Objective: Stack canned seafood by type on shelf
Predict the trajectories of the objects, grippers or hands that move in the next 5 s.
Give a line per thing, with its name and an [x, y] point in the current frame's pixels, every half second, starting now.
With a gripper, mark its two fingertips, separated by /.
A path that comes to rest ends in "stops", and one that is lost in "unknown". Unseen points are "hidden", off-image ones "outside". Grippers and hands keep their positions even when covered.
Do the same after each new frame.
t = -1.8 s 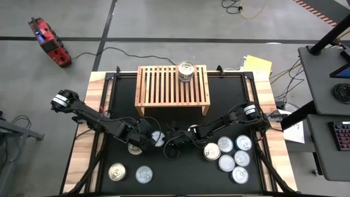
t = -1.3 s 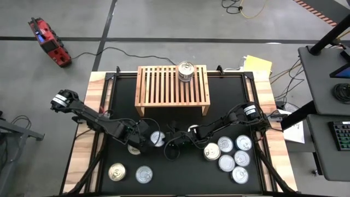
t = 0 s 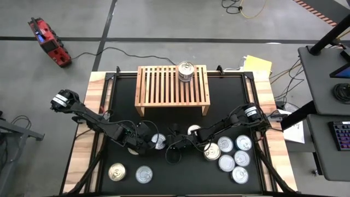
red-labelled can with silver lid: [159, 141] [159, 141] [160, 141] [160, 141] [161, 141] [162, 140] [167, 134] [173, 129] [175, 128] [173, 133] [171, 138]
left gripper: [154, 137]/[151, 146] [154, 137]/[152, 146] [155, 138]/[152, 146] [155, 138]/[153, 146] [155, 138]/[153, 146] [155, 138]/[153, 146] [155, 138]/[153, 146] [155, 138]/[153, 146] [156, 139]/[154, 146] [159, 139]/[157, 147] [162, 139]/[160, 147]
right gripper: [166, 143]/[167, 137] [166, 143]/[167, 137] [166, 143]/[167, 138] [166, 144]/[167, 138] [166, 144]/[167, 138] [166, 143]/[168, 138] [169, 140]/[171, 135] [173, 137]/[175, 132] [175, 136]/[178, 131] [177, 138]/[179, 132] [178, 139]/[180, 134]

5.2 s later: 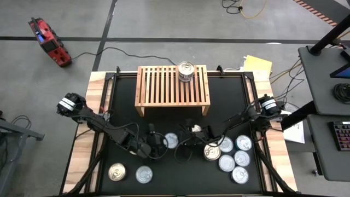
red-labelled can with silver lid: [171, 141] [171, 141] [170, 141] [169, 143] [166, 147] [166, 149] [164, 150] [164, 149] [164, 147] stops
left gripper: [164, 139]/[161, 148] [163, 140]/[161, 148] [163, 141]/[161, 148] [162, 141]/[160, 148] [161, 142]/[159, 149] [160, 142]/[159, 149] [159, 142]/[157, 149] [159, 142]/[157, 149] [159, 141]/[157, 149] [159, 141]/[157, 148] [156, 141]/[154, 148]
right gripper: [179, 140]/[180, 134] [183, 137]/[184, 132] [182, 136]/[183, 131] [178, 137]/[179, 132] [173, 140]/[174, 135] [172, 141]/[173, 136] [173, 143]/[174, 138] [174, 146]/[175, 140] [175, 148]/[175, 142] stops

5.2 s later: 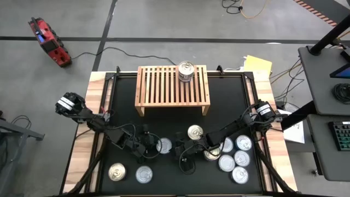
red-labelled can with silver lid: [164, 146] [164, 146] [157, 142] [159, 133] [160, 131] [159, 131] [157, 132] [155, 134] [161, 134] [166, 134] [171, 134]
left gripper: [155, 142]/[153, 149] [155, 142]/[153, 149] [154, 142]/[152, 149] [154, 142]/[152, 149] [154, 140]/[152, 147] [154, 139]/[152, 146] [154, 139]/[152, 146] [154, 139]/[152, 146] [158, 140]/[156, 146] [161, 142]/[160, 146] [165, 142]/[164, 146]
right gripper: [173, 149]/[174, 144] [171, 149]/[172, 144] [169, 146]/[171, 142] [169, 138]/[171, 134] [167, 135]/[169, 130] [166, 134]/[167, 129] [164, 135]/[165, 130] [163, 136]/[163, 130] [166, 137]/[167, 130] [169, 138]/[171, 130] [172, 138]/[174, 130]

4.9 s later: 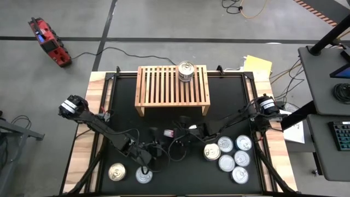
red-labelled can with silver lid: [170, 134] [174, 135] [175, 134] [175, 133] [173, 132] [172, 132] [171, 133] [171, 134] [171, 133] [167, 130] [164, 130]
left gripper: [165, 143]/[163, 147] [165, 139]/[164, 142] [161, 136]/[160, 138] [156, 134]/[155, 136] [157, 133]/[157, 139] [160, 129]/[161, 141] [164, 126]/[165, 140] [168, 128]/[168, 138] [168, 128]/[168, 136] [164, 124]/[165, 131] [160, 127]/[162, 129]
right gripper: [172, 138]/[174, 130] [175, 140]/[178, 131] [177, 138]/[179, 130] [178, 136]/[179, 129] [176, 135]/[178, 128] [174, 136]/[176, 129] [174, 137]/[175, 129] [173, 137]/[175, 129] [174, 138]/[176, 127] [181, 134]/[182, 125] [185, 135]/[184, 130]

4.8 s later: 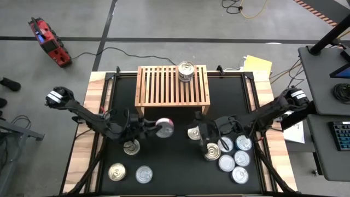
red-labelled can with silver lid: [164, 127] [163, 135] [163, 136] [163, 136] [164, 133] [166, 129] [162, 105] [161, 91] [163, 89] [165, 87] [166, 86]
left gripper: [160, 122]/[162, 127] [161, 134]/[162, 131] [161, 135]/[162, 132] [161, 137]/[162, 134] [160, 130]/[160, 133] [158, 121]/[157, 131] [147, 104]/[149, 116] [139, 94]/[143, 107] [137, 93]/[142, 105] stops
right gripper: [188, 129]/[189, 124] [180, 146]/[178, 140] [168, 140]/[167, 135] [168, 140]/[166, 135] [169, 136]/[167, 131] [171, 132]/[169, 127] [168, 109]/[167, 103] [166, 95]/[165, 88] [166, 93]/[166, 86] [166, 91]/[166, 84] [166, 90]/[166, 83]

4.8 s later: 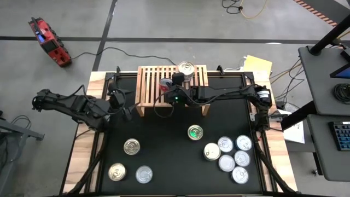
left gripper: [135, 91]/[141, 102] [136, 92]/[142, 103] [138, 93]/[144, 104] [139, 93]/[145, 105] [139, 93]/[145, 105] [148, 98]/[152, 111] [156, 98]/[158, 111] [160, 91]/[164, 103] [164, 93]/[166, 98] [164, 92]/[165, 95] [165, 90]/[166, 93]
right gripper: [166, 90]/[166, 83] [166, 90]/[166, 83] [166, 91]/[166, 83] [166, 91]/[166, 83] [165, 95]/[167, 84] [174, 100]/[176, 92] [189, 108]/[190, 101] [195, 111]/[196, 104] stops

